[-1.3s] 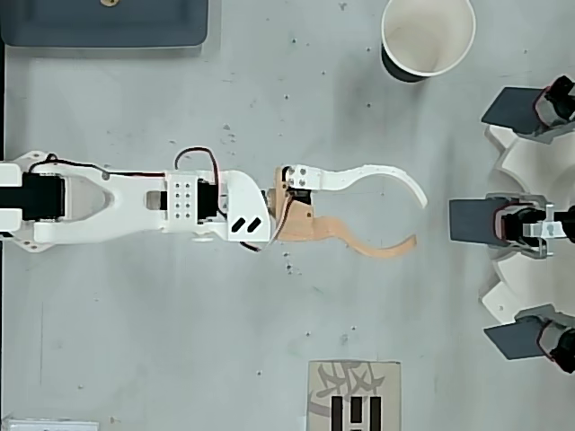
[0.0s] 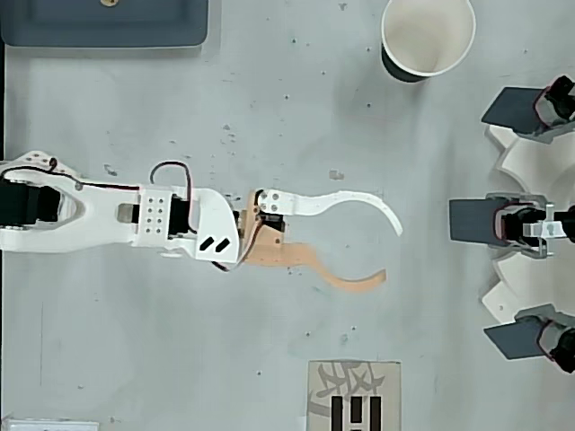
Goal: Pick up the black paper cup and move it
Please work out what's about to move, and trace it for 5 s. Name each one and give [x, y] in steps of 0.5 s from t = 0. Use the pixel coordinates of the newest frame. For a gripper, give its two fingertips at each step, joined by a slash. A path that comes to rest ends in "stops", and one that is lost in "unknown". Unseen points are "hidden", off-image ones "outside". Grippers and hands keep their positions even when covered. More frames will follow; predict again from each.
gripper: [360, 242]/[361, 233] [328, 239]/[329, 230] [300, 224]/[300, 211] [296, 171]/[290, 131] [316, 145]/[303, 82] [356, 107]/[336, 38] [395, 90]/[375, 22] [431, 66]/outside [428, 52]/outside [430, 49]/outside [432, 49]/[419, 13]

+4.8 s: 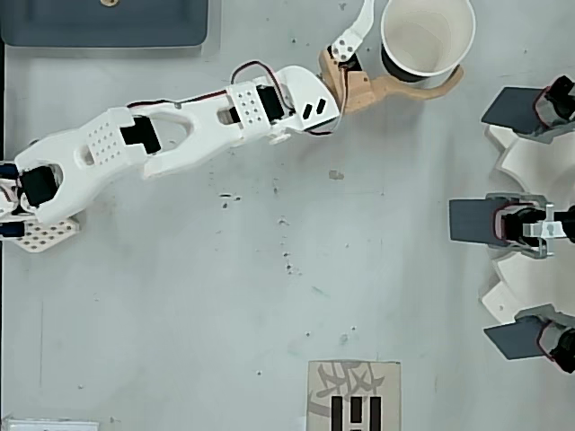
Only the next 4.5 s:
black paper cup with white interior: [427, 33] [428, 35] [409, 46] [390, 57] [371, 74] [347, 111] [336, 156] [346, 199] [364, 214] [377, 217]
gripper: [432, 49]/[416, 6] [432, 49]/[423, 24] [426, 52]/[421, 39] [406, 55]/[401, 42] [372, 84]/[367, 70] [349, 118]/[345, 104] [340, 159]/[338, 145] [342, 208]/[342, 194] [365, 217]/[366, 204] [385, 227]/[385, 213]

